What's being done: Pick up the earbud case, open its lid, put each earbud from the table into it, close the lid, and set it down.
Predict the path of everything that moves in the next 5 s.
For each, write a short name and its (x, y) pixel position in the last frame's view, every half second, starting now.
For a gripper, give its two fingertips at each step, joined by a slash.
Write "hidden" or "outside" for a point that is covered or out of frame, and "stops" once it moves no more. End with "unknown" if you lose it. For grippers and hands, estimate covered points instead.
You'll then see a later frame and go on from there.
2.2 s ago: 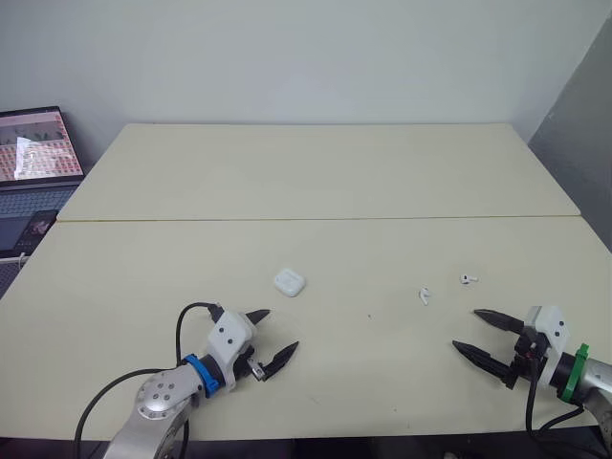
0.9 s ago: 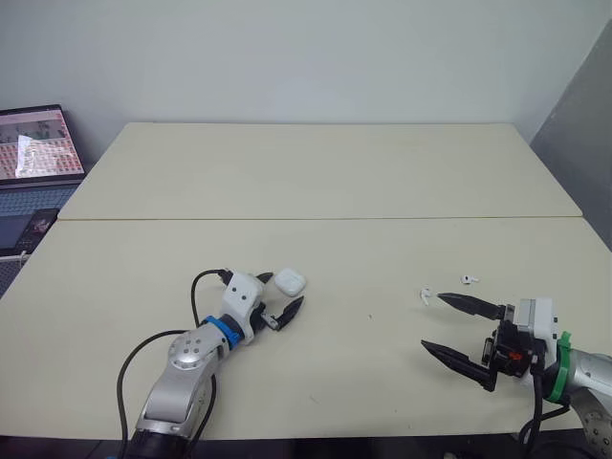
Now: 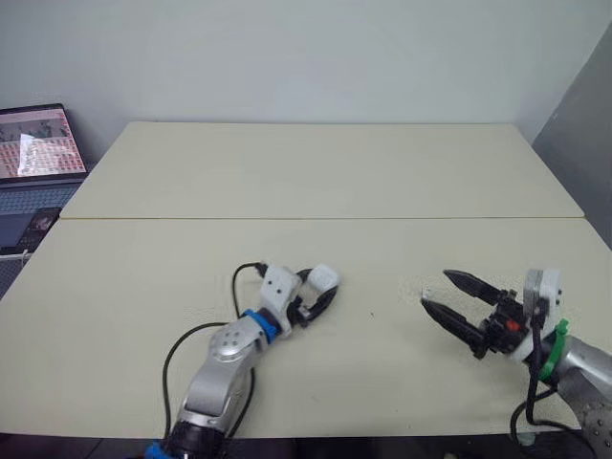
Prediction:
white earbud case: (323, 278) (373, 244) (372, 247) (375, 249) (382, 271) (376, 305) (372, 314) (373, 315) (371, 310) (369, 303) (351, 291)
left gripper: (315, 270)/(338, 286) (364, 229)/(389, 256) (364, 234)/(388, 260) (362, 244)/(387, 275) (358, 276)/(376, 314) (367, 299)/(375, 340) (374, 302)/(381, 338) (375, 306)/(382, 330) (373, 305)/(381, 324) (371, 302)/(379, 319) (353, 290)/(362, 305)
right gripper: (443, 272)/(421, 299) (402, 254)/(393, 249) (389, 254)/(381, 249) (384, 253)/(377, 249) (391, 270)/(384, 272) (388, 296)/(379, 308) (384, 296)/(374, 318) (384, 288)/(374, 320) (389, 275)/(375, 306) (395, 260)/(377, 289) (419, 263)/(398, 291)

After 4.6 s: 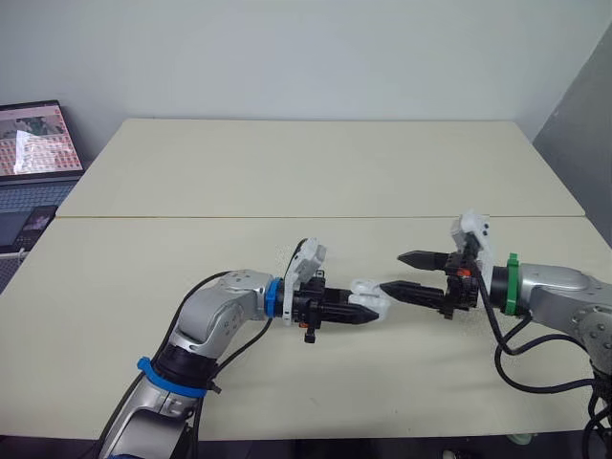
white earbud case: (369, 300) (346, 288) (332, 280) (332, 278) (333, 279) (334, 281) (335, 283) stops
white earbud: hidden hidden (427, 295) (426, 294) (430, 304) (450, 331) (466, 353) stops
left gripper: (371, 299)/(380, 317) (349, 287)/(358, 302) (335, 279)/(344, 291) (334, 277)/(344, 290) (336, 278)/(346, 291) (337, 280)/(346, 293) stops
right gripper: (397, 257)/(379, 286) (424, 265)/(403, 292) (440, 274)/(415, 298) (433, 283)/(409, 299) (429, 298)/(416, 306) (442, 327)/(441, 337) (453, 348)/(460, 363) (455, 341)/(462, 365) (464, 343)/(468, 368) (465, 345)/(471, 363) (464, 347)/(469, 360)

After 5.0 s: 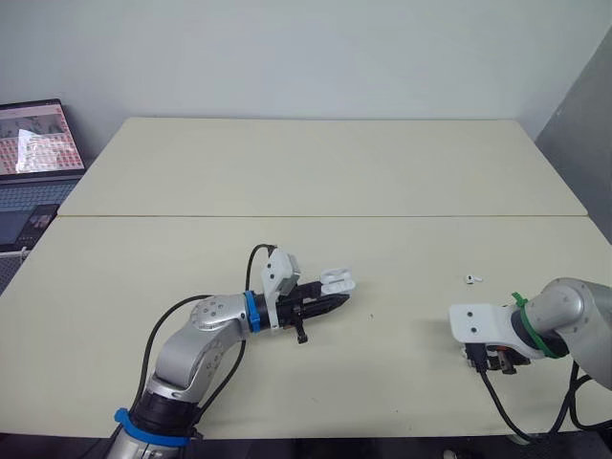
white earbud case: (338, 284) (338, 283) (338, 281) (339, 282) (339, 282) (345, 277) (355, 260) (386, 221) (387, 213) stops
white earbud: (469, 353) hidden hidden hidden (476, 351) (448, 324) (418, 274) (404, 197) (388, 202) (390, 213) (386, 218)
left gripper: (340, 283)/(350, 296) (339, 283)/(349, 296) (340, 281)/(350, 294) (342, 282)/(351, 294) (342, 282)/(351, 295) (348, 277)/(358, 289) (356, 259)/(367, 271) (385, 221)/(400, 230) (384, 217)/(397, 228) stops
right gripper: (464, 347)/(469, 360) (463, 350)/(466, 360) (464, 351)/(467, 361) (469, 349)/(473, 361) (473, 347)/(477, 359) (447, 318)/(447, 331) (419, 270)/(413, 281) (405, 195)/(395, 199) (391, 201)/(377, 203) (395, 212)/(382, 214) (391, 211)/(369, 219)

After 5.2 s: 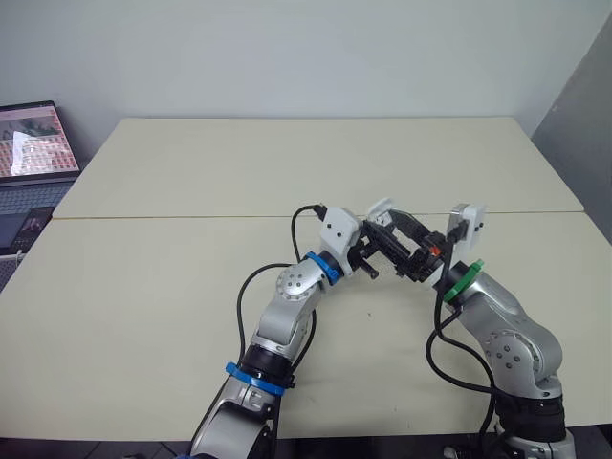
white earbud case: (382, 216) (382, 219) (361, 281) (354, 285) stops
white earbud: (384, 220) (380, 223) (356, 284) (348, 288) stops
white earbud: hidden (469, 276) (467, 276) (469, 276) (452, 269) (445, 272) (445, 272) (444, 271) (441, 270) (443, 271) (457, 325)
left gripper: (380, 219)/(393, 229) (381, 218)/(396, 227) (363, 281)/(374, 295) (357, 284)/(366, 297) stops
right gripper: (389, 210)/(363, 221) (431, 205)/(403, 215) (479, 261)/(452, 279) (474, 262)/(456, 287) (463, 273)/(460, 277) (460, 273)/(455, 282) (455, 268)/(444, 278) (451, 265)/(437, 275) (443, 265)/(435, 274) (444, 267)/(439, 277) (455, 319)/(456, 332)

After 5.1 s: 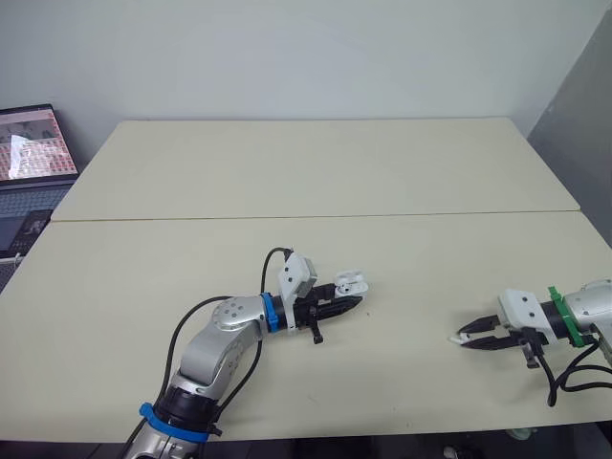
white earbud: (460, 339) (469, 345) (470, 345) (471, 347) hidden hidden hidden (481, 347) hidden hidden hidden
right gripper: (457, 332)/(460, 345) (463, 315)/(479, 357) (491, 331)/(495, 349) (460, 331)/(461, 336) (456, 340)/(457, 344) (463, 347)/(464, 351) (471, 353)/(472, 357) (478, 357)/(479, 362) (480, 354)/(481, 359) (483, 352)/(484, 356) (491, 350)/(491, 354)

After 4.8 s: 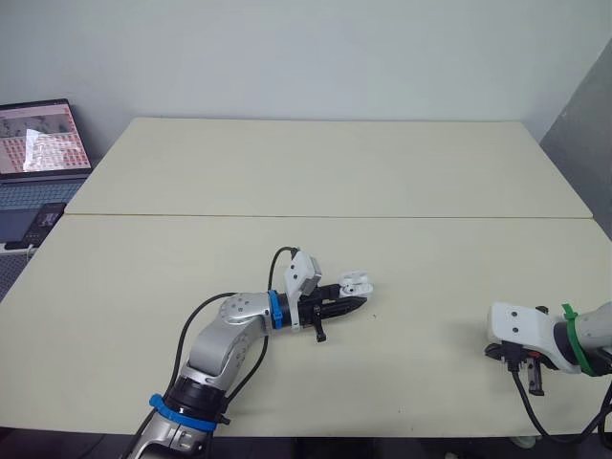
white earbud: hidden (500, 345) (505, 341) (511, 337) (511, 338) (513, 344) (514, 350) (514, 350) (513, 349) (512, 347) (476, 298)
right gripper: (485, 350)/(486, 354) (499, 349)/(500, 354) (517, 336)/(517, 340) (535, 322)/(535, 326) (515, 325)/(515, 329) (506, 329)/(507, 333) (512, 328)/(513, 349) (516, 325)/(520, 370) (508, 333)/(511, 361) (507, 339)/(508, 354) (474, 292)/(472, 305)

